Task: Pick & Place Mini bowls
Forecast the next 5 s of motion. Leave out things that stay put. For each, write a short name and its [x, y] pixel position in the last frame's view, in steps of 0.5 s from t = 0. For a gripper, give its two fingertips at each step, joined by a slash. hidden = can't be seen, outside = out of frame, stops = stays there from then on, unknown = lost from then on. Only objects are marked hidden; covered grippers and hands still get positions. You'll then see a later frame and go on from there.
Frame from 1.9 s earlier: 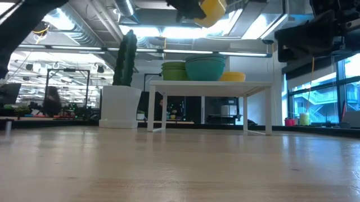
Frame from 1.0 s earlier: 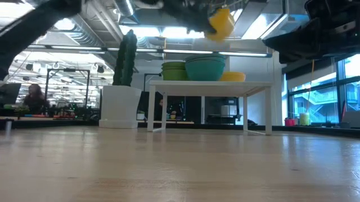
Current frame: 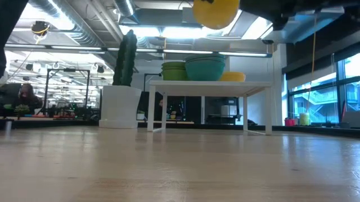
yellow mini bowl: [216, 7] [219, 7] [226, 9] [231, 11] [232, 14] [233, 17] [229, 10] [227, 6] [227, 9] [231, 5] [231, 6]
robot's left gripper: [209, 2]/[209, 2] outside [220, 0]/[220, 0] outside outside outside outside outside [128, 19]/[128, 19] [129, 45]/[129, 45] [129, 50]/[129, 50]
robot's right gripper: outside outside/[242, 4] [238, 4]/[249, 11] [247, 10]/[248, 11] [243, 11]/[243, 11] [243, 13]/[244, 13] [237, 4]/[237, 4] outside [235, 4]/[235, 4] outside [236, 3]/[236, 3]

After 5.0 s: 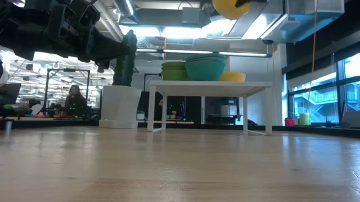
yellow mini bowl: [231, 6] [229, 39] [224, 54] [223, 56] [229, 65] [231, 69] [231, 69] [231, 69] [230, 69] [230, 68] [229, 66]
robot's right gripper: [236, 3]/[236, 3] [234, 38]/[234, 38] [229, 56]/[229, 56] [229, 59]/[229, 59] [233, 69]/[233, 69] stops

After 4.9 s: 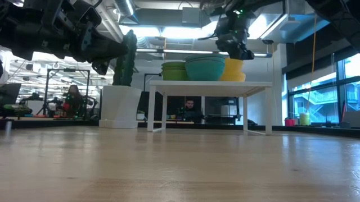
yellow mini bowl: [228, 66] [230, 68] [230, 72] [230, 75] stops
robot's left gripper: [127, 51]/[126, 50] [127, 51]/[126, 50] [126, 50]/[126, 50] [125, 49]/[124, 49] [119, 68]/[119, 68] [114, 69]/[114, 69] [116, 62]/[116, 62] [123, 35]/[123, 35] [110, 35]/[110, 35] [95, 24]/[95, 24] [85, 37]/[85, 37]
robot's right gripper: [232, 69]/[233, 69] [234, 69]/[234, 70] [233, 69]/[235, 70] [235, 65]/[238, 66] outside outside outside outside [276, 25]/[276, 25] [281, 13]/[281, 13] [298, 26]/[298, 26]

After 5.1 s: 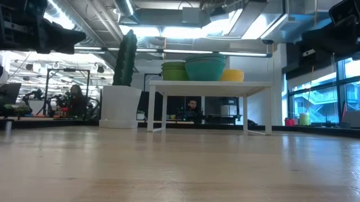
robot's right gripper: [300, 28]/[300, 28] [302, 30]/[302, 30] [300, 31]/[300, 31] [304, 26]/[302, 27] [298, 31]/[295, 33] stops

